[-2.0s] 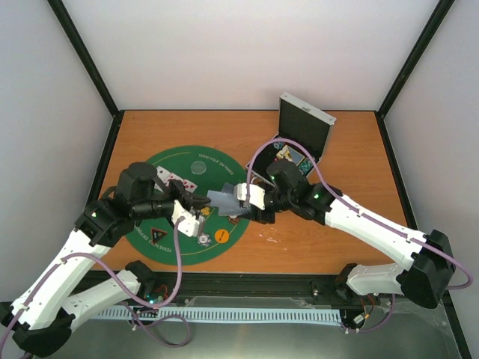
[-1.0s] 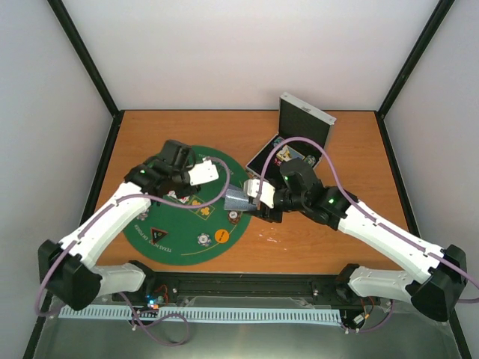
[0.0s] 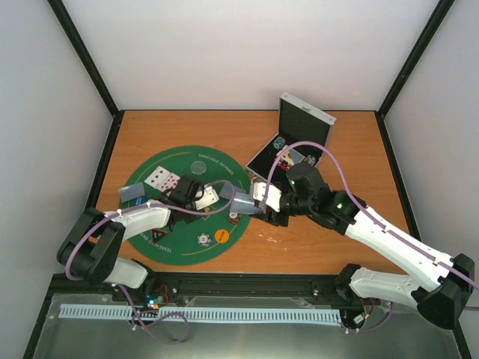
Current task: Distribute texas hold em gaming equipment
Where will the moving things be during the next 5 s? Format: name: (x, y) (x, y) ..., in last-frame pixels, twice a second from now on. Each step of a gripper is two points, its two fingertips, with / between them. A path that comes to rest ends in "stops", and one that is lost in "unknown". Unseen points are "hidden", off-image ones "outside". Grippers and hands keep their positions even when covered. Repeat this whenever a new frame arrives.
blue-backed playing card: (246, 203) (246, 203) (246, 204) (246, 205) (246, 207) (242, 210) (239, 210) (239, 208) stops
deck of blue-backed cards: (248, 204) (248, 204) (248, 204) (247, 206) (247, 207) (244, 210) (241, 210) stops
robot's left gripper: (197, 203)/(197, 203) (196, 209)/(196, 209) (196, 205)/(197, 208) (201, 208)/(206, 221) (199, 189)/(203, 210) (227, 196)/(213, 229) (234, 209)/(214, 236) (231, 205)/(213, 230) (234, 201)/(218, 227) (233, 203)/(218, 225) (227, 203)/(216, 223)
robot's right gripper: (251, 215)/(253, 196) (251, 215)/(253, 197) (251, 215)/(254, 196) (251, 215)/(254, 197) (252, 217)/(254, 198) (246, 221)/(247, 202) (243, 221)/(243, 203) stops

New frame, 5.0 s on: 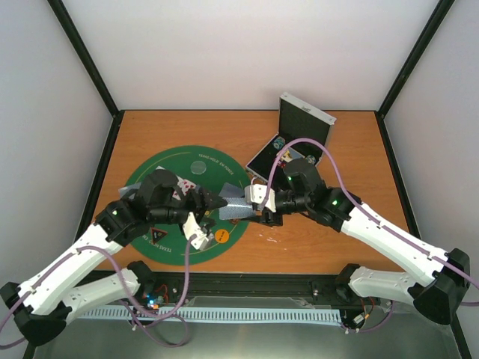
blue-backed playing card: (236, 208) (236, 208) (236, 207) (236, 207) (236, 207) (234, 207) (231, 203) (223, 173) hidden (212, 204) (212, 206)
deck of blue-backed cards: (239, 208) (239, 208) (239, 207) (239, 207) (239, 207) (239, 207) (241, 204) (243, 201) (247, 200) (251, 203) (253, 205)
robot's left gripper: (227, 203)/(216, 222) (227, 206)/(219, 219) (224, 207)/(218, 216) (223, 207)/(219, 214) (223, 209)/(221, 211) (220, 209)/(219, 209) (217, 204)/(217, 204) (210, 168)/(210, 168) (207, 176)/(207, 176) (205, 203)/(205, 203) (205, 208)/(205, 208)
robot's right gripper: (242, 219)/(241, 200) (242, 219)/(242, 200) (243, 218)/(243, 199) (243, 218)/(243, 198) (244, 218)/(243, 198) (244, 218)/(244, 199) (245, 214)/(246, 195) (246, 212)/(248, 193) (250, 210)/(252, 191) (253, 214)/(256, 194) (255, 216)/(257, 197)

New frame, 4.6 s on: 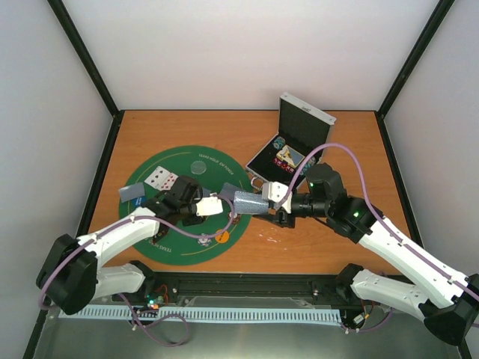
deck of blue-backed cards: (251, 203) (254, 205) (254, 206) (255, 206) (256, 206) (254, 202) (258, 199) (266, 207) (266, 212) (266, 216) (266, 218)
robot's left gripper: (203, 205)/(203, 205) (205, 211)/(205, 211) (206, 218)/(206, 218) (207, 216)/(207, 216) (206, 215)/(206, 223) (204, 193)/(206, 204) (168, 156)/(183, 167) (150, 150)/(174, 162) (148, 153)/(172, 164) (145, 151)/(171, 162) (119, 161)/(146, 160)
robot's right gripper: (254, 215)/(256, 195) (255, 216)/(257, 197) (255, 217)/(258, 197) (256, 216)/(259, 197) (257, 217)/(259, 197) (257, 217)/(260, 197) (255, 204)/(264, 191) (263, 219)/(274, 212) (258, 227)/(277, 216) (265, 200)/(290, 187) (334, 162)/(362, 166)

